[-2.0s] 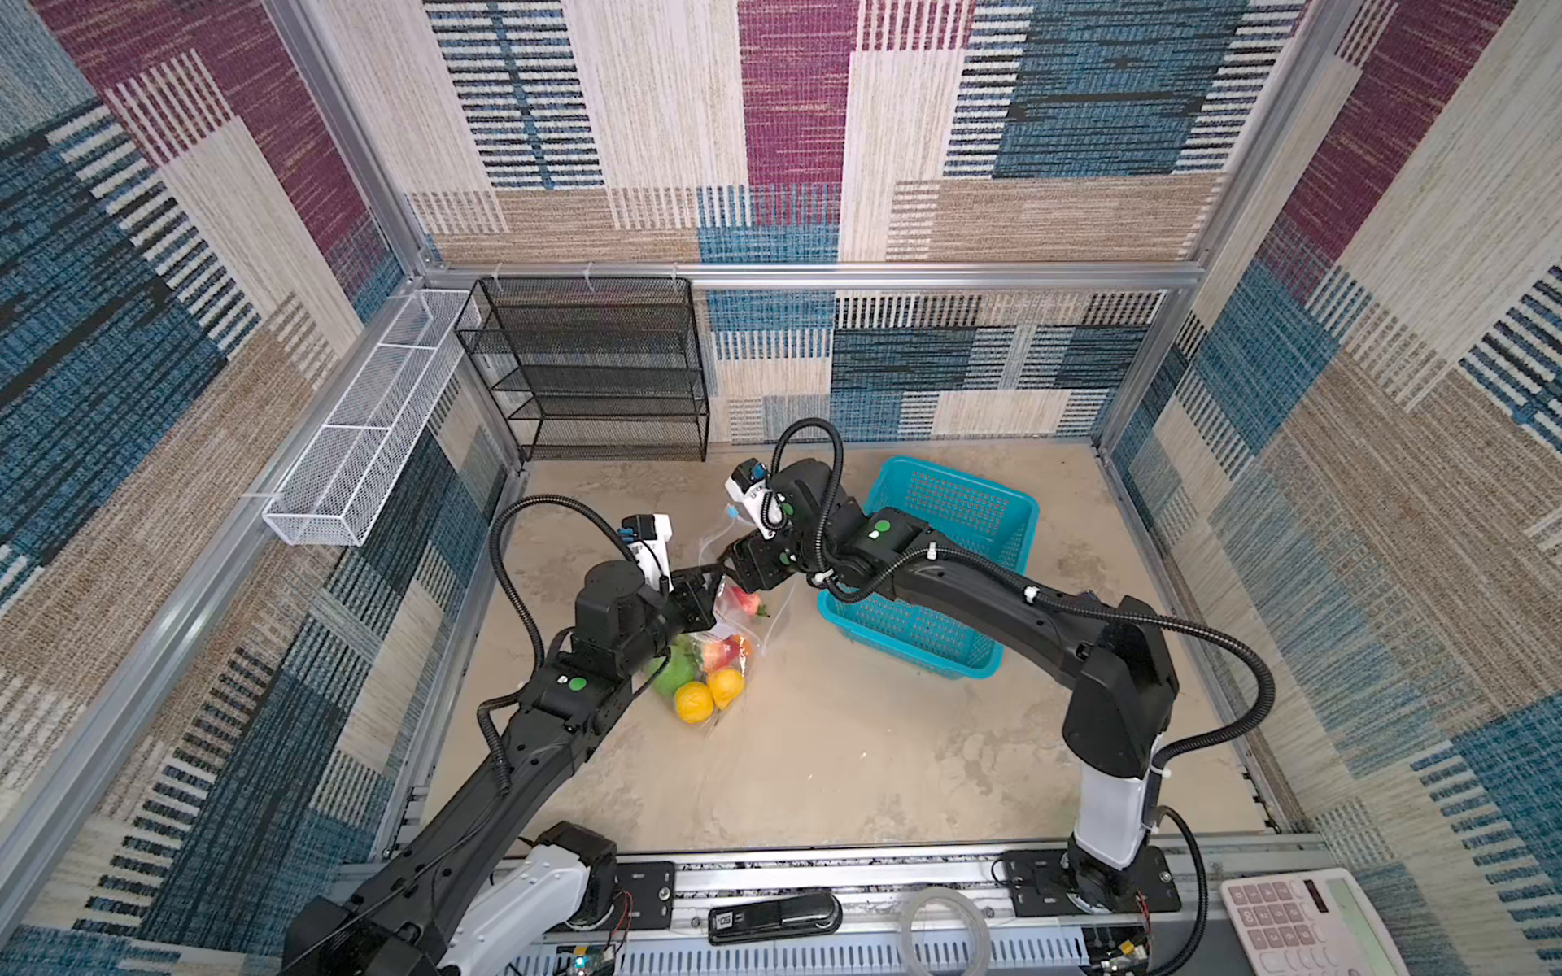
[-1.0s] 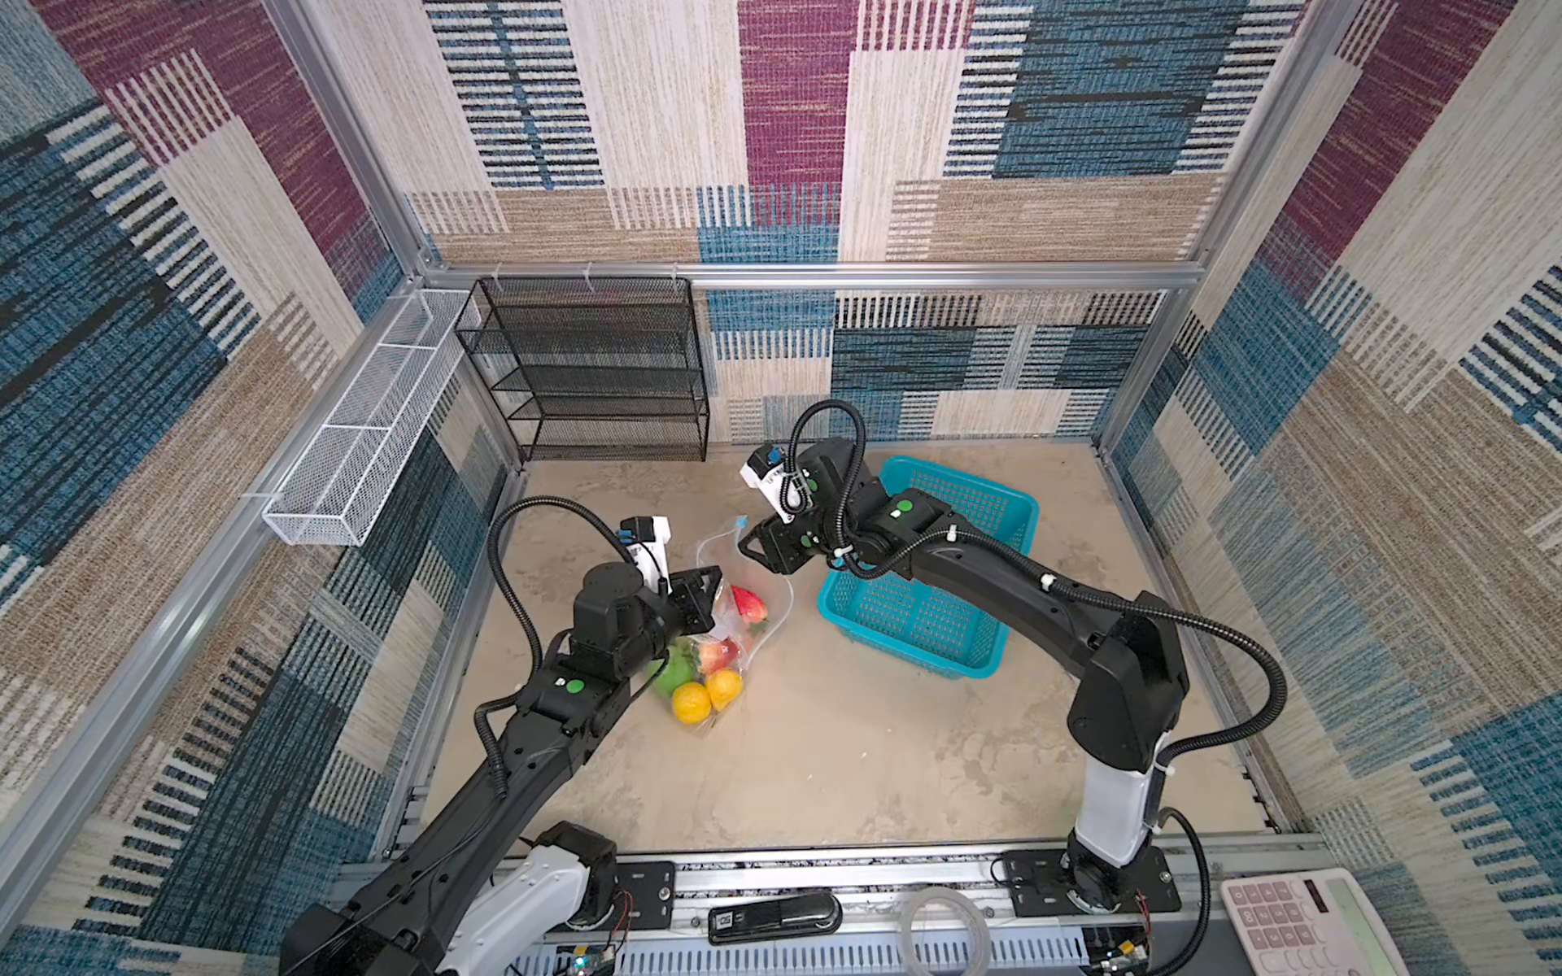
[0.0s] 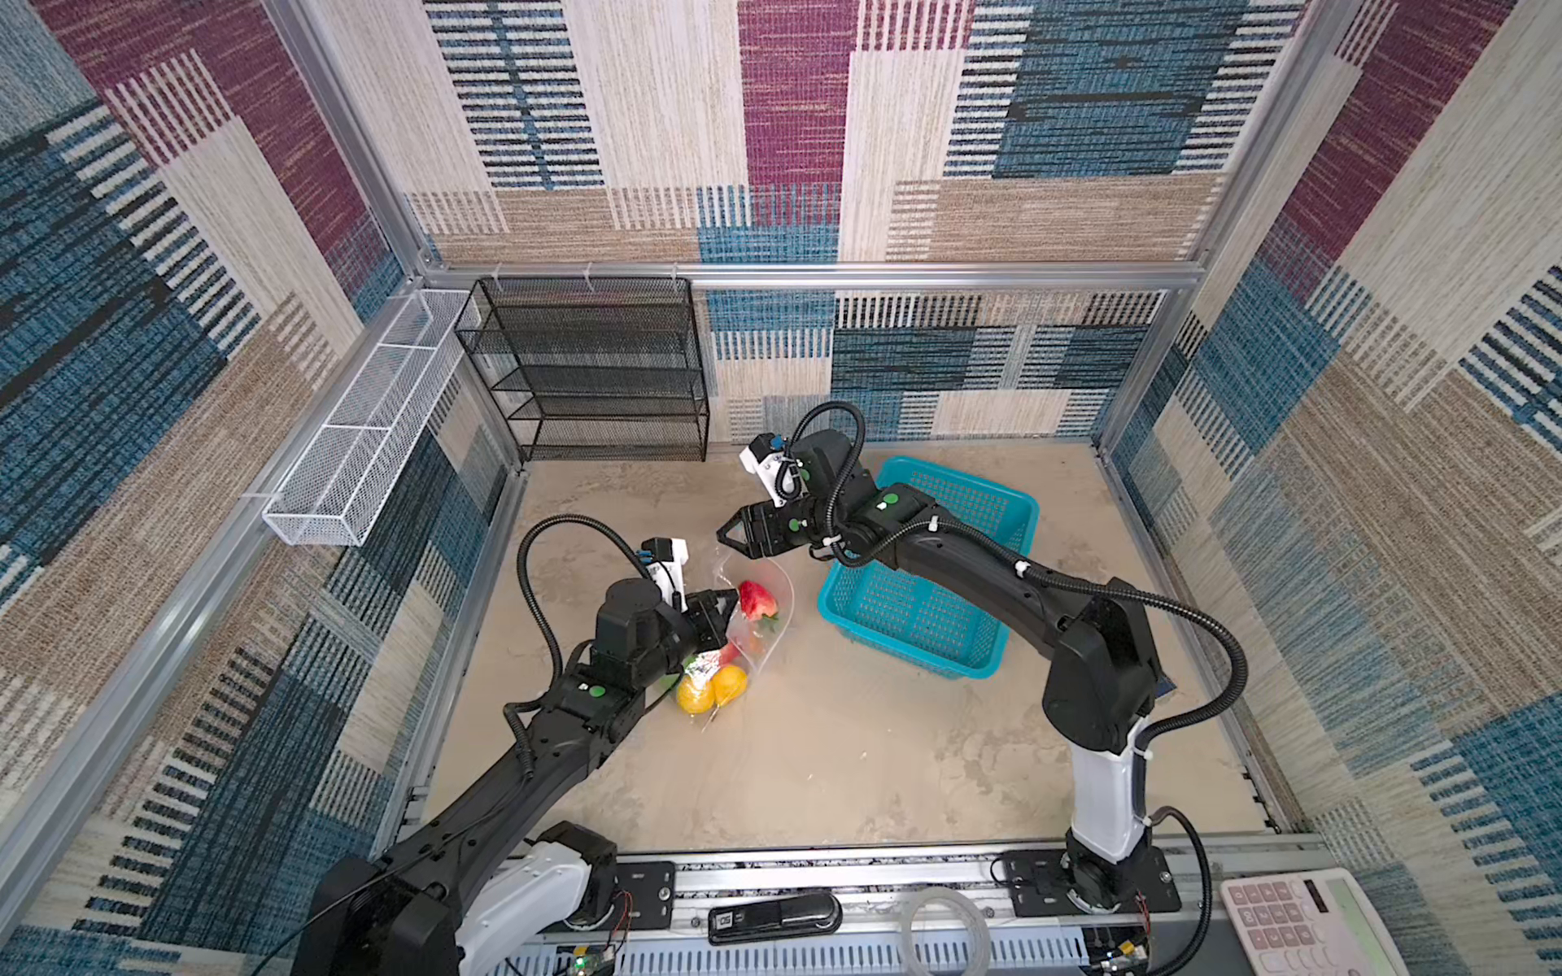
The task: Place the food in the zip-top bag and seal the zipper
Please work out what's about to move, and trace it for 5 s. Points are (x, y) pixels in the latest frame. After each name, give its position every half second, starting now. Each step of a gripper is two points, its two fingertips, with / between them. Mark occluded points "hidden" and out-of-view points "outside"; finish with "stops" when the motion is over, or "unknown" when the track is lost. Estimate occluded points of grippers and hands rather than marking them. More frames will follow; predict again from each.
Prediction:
red toy strawberry: (757, 600) (759, 600) (758, 598) (755, 582) (770, 589) (779, 593) (779, 600) (783, 610) (788, 610) (771, 605) (774, 608)
yellow toy potato: hidden hidden hidden (658, 623) (677, 616) (696, 610) (710, 598) (696, 625) (698, 625) (679, 651) (683, 654)
green toy vegetable: (676, 671) (676, 673) (678, 669) (686, 648) (698, 644) (713, 644) (722, 642) (722, 661) (727, 664) (718, 676) (722, 678)
toy orange: (696, 695) (696, 695) (700, 691) (720, 675) (730, 671) (744, 673) (749, 673) (764, 686) stops
robot's left gripper: (735, 594)/(736, 594) (742, 595)/(743, 595) (713, 588)/(750, 581) (661, 530)/(695, 526) (696, 523)/(732, 542) (725, 508)/(746, 525) (742, 518)/(743, 519) (729, 525)/(730, 526) (738, 527)/(739, 528) (721, 539)/(730, 541) (712, 529)/(744, 543)
robot's right gripper: (720, 535)/(749, 526) (733, 533)/(743, 530) (734, 525)/(738, 523) (720, 484)/(722, 481) (729, 498)/(731, 494) (728, 505)/(729, 502) (728, 505)/(730, 502) (732, 514)/(748, 486) (735, 511)/(738, 505) (721, 509)/(722, 506) (725, 525)/(726, 521)

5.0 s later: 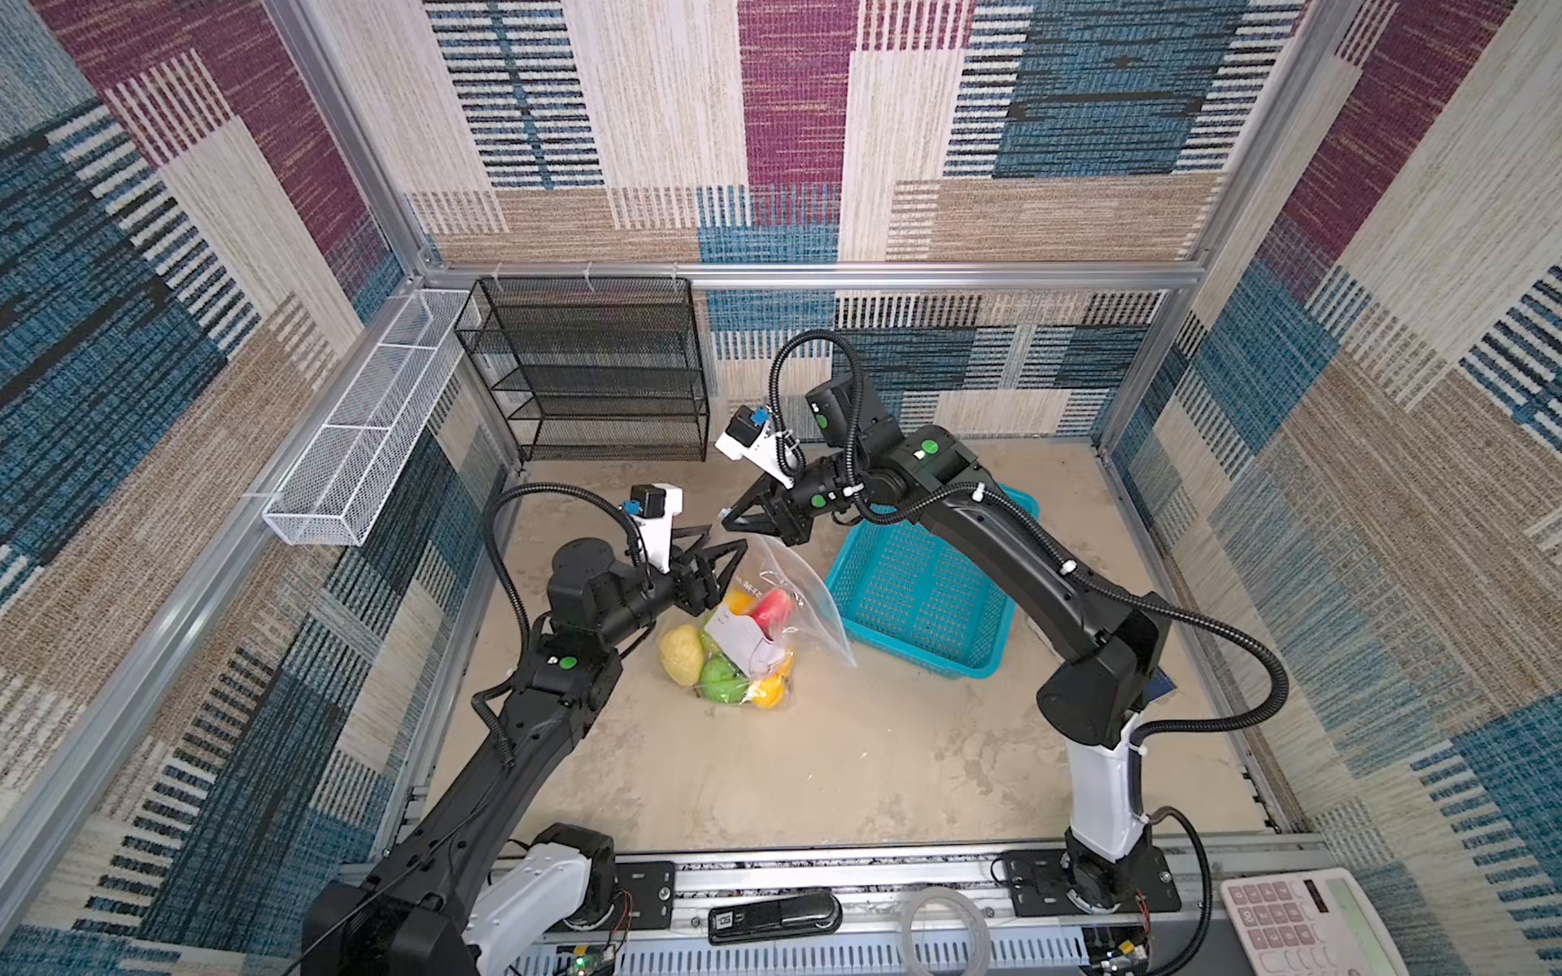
green toy vegetable: (722, 678) (726, 681) (727, 681) (727, 681) (727, 678) (729, 678) (735, 676) (744, 661) stops
toy orange: (766, 691) (767, 694) (769, 695) (769, 695) (769, 695) (771, 695) (776, 693) (791, 669) (793, 656) stops
robot's left gripper: (712, 529)/(744, 543) (740, 531)/(743, 532) (739, 530)/(740, 531) (738, 529)/(739, 530) (737, 531)/(738, 532) (728, 525)/(743, 537) (726, 504)/(743, 519) (737, 512)/(739, 514) stops
robot's right gripper: (725, 525)/(726, 521) (725, 522)/(726, 518) (731, 517)/(741, 495) (722, 512)/(729, 501) (730, 519)/(732, 516) (737, 516)/(739, 513) (730, 512)/(732, 507) (728, 521)/(736, 502) (731, 504)/(739, 486) (731, 503)/(733, 498) (737, 513)/(739, 509)

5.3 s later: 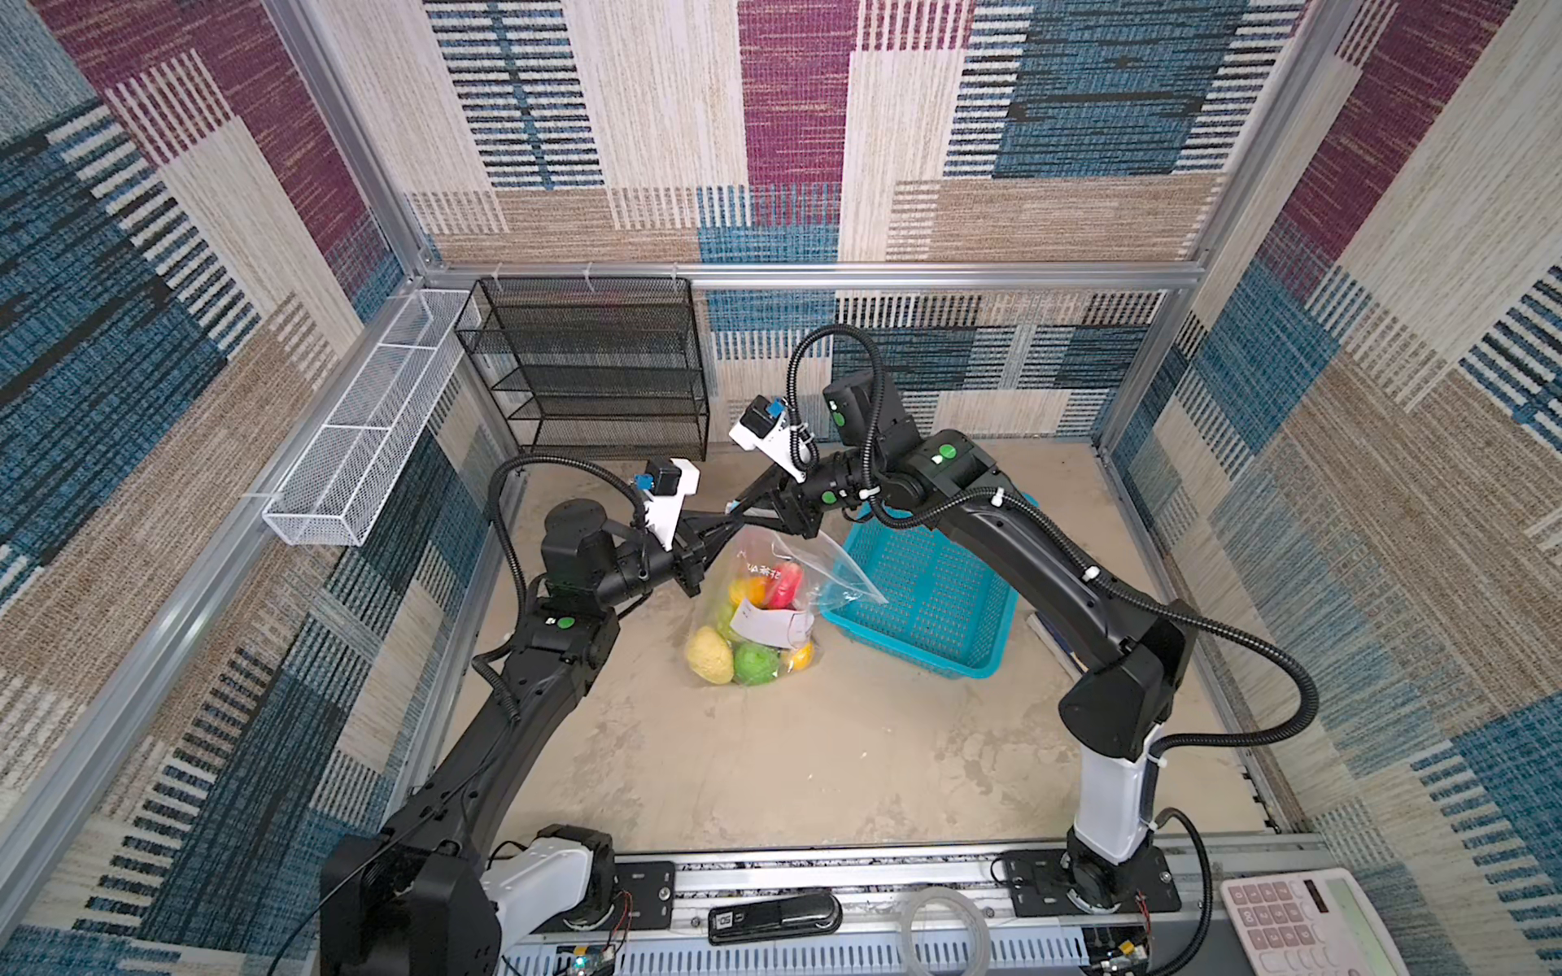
clear zip-top bag: (774, 603) (772, 606) (769, 610) (766, 614) (764, 606) (750, 590) (743, 586) (743, 583) (739, 578) (739, 578) (710, 596)
red toy strawberry: (783, 586) (780, 589) (775, 590) (771, 589) (770, 584) (763, 581) (759, 585) (754, 586) (744, 583) (748, 585) (724, 616)
yellow toy potato: (710, 654) (709, 657) (709, 666) (713, 677) (713, 675) (696, 650) (686, 638) (683, 646) (679, 656) (679, 652) (645, 643)
green toy vegetable: (754, 661) (756, 663) (758, 666) (760, 671) (759, 670) (741, 656) (728, 652) (727, 656) (727, 659) (725, 657) (687, 662)
toy orange: (798, 656) (798, 655) (798, 653) (798, 651) (797, 650) (782, 646) (772, 649) (769, 650) (766, 647) (766, 647) (734, 666)
robot's left gripper: (743, 518)/(744, 519) (742, 520)/(743, 521) (742, 529)/(742, 530) (742, 529)/(743, 530) (727, 515)/(727, 516) (693, 494)/(694, 494) (689, 500)/(690, 500) (683, 500)/(685, 500) (678, 490)/(679, 490) (683, 490)/(685, 491) (660, 501)/(661, 501)
robot's right gripper: (732, 516)/(738, 504) (733, 517)/(735, 513) (744, 528)/(746, 524) (752, 531)/(754, 527) (766, 531)/(769, 527) (787, 545)/(790, 541) (822, 584)/(825, 580) (848, 598)/(852, 594) (820, 574)/(848, 547) (764, 536)/(778, 517) (737, 556)/(738, 554)

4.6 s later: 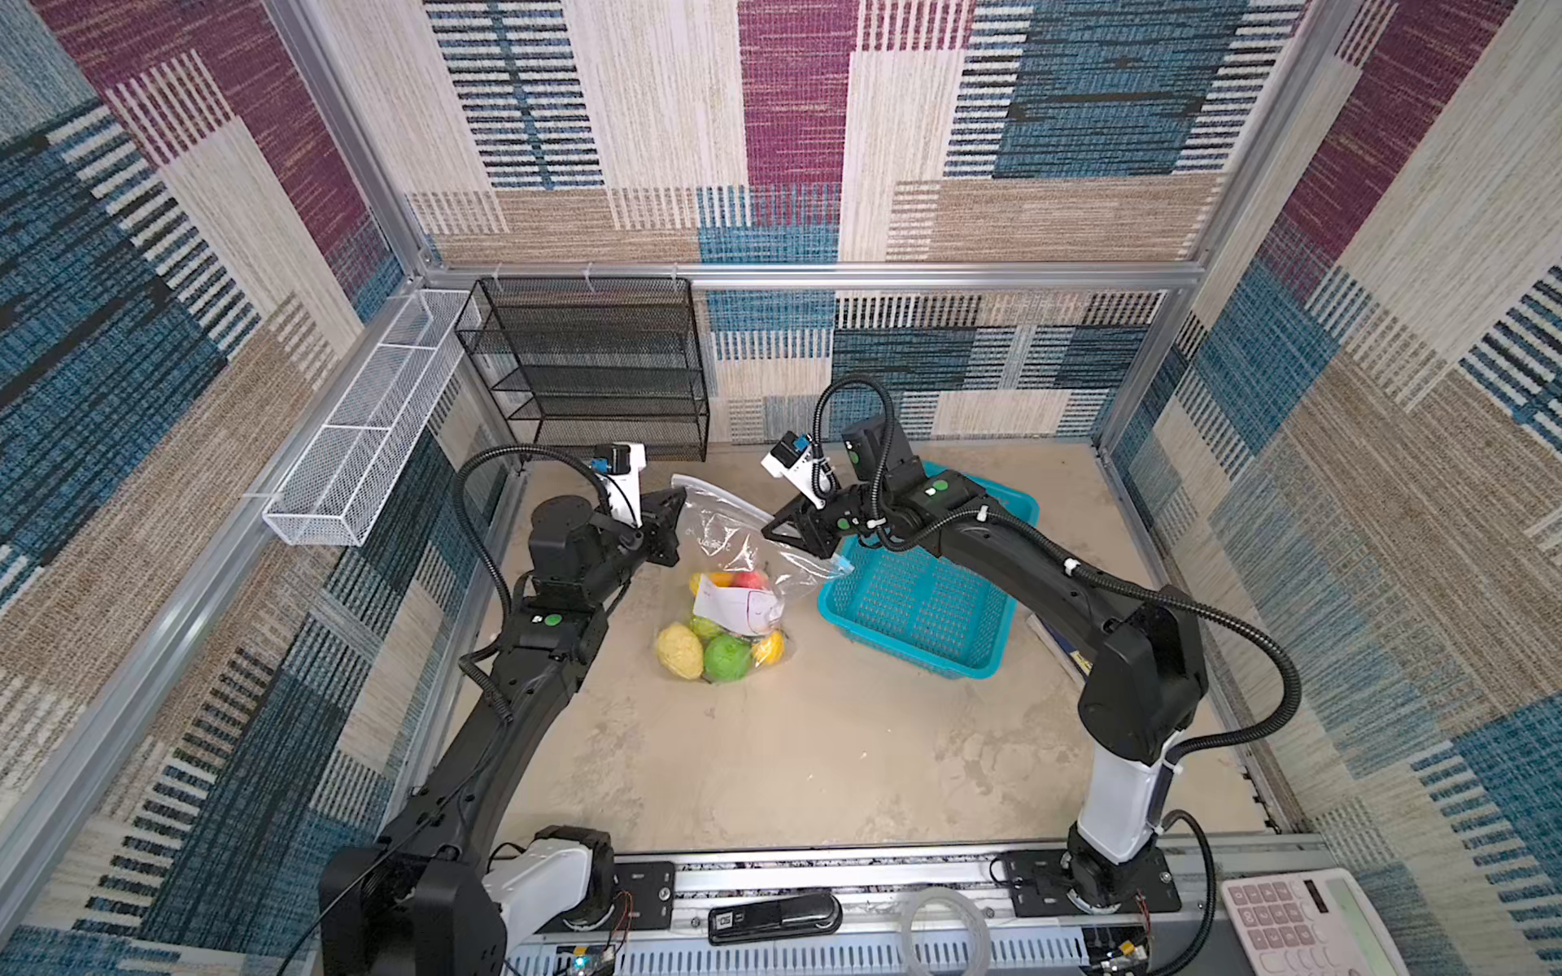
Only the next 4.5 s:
clear zip-top bag: (739, 578) (703, 600) (712, 622) (726, 602) (732, 578) stops
red toy strawberry: (749, 586) (718, 624) (729, 679) (725, 651) (725, 605) (732, 586) stops
yellow toy potato: (679, 651) (636, 641) (660, 666) (677, 661) (680, 640) stops
green toy vegetable: (725, 656) (677, 664) (695, 699) (716, 684) (724, 652) (730, 637) stops
toy orange: (766, 647) (726, 670) (743, 712) (761, 690) (764, 657) (766, 644) stops
teal plastic basket: (930, 566) (930, 566) (930, 566) (930, 566) (930, 566) (930, 566) (930, 566) (930, 566) (905, 559) (881, 551)
robot's left gripper: (683, 491)/(684, 492) (645, 501)/(646, 501) (636, 530)/(661, 526) (596, 542)/(660, 528) (599, 546)/(663, 531) (603, 567)/(665, 550) (555, 594)/(615, 570) (561, 607)/(618, 589) (587, 603)/(638, 597) (589, 587)/(648, 584)
robot's right gripper: (763, 533)/(768, 526) (724, 565)/(725, 564) (720, 586)/(720, 584) (738, 515)/(739, 514) (757, 499)/(770, 491) (857, 451)/(905, 440) (1068, 528)/(1128, 553) (1032, 571)/(1087, 588) (994, 562)/(1051, 560) (1004, 572)/(1064, 571)

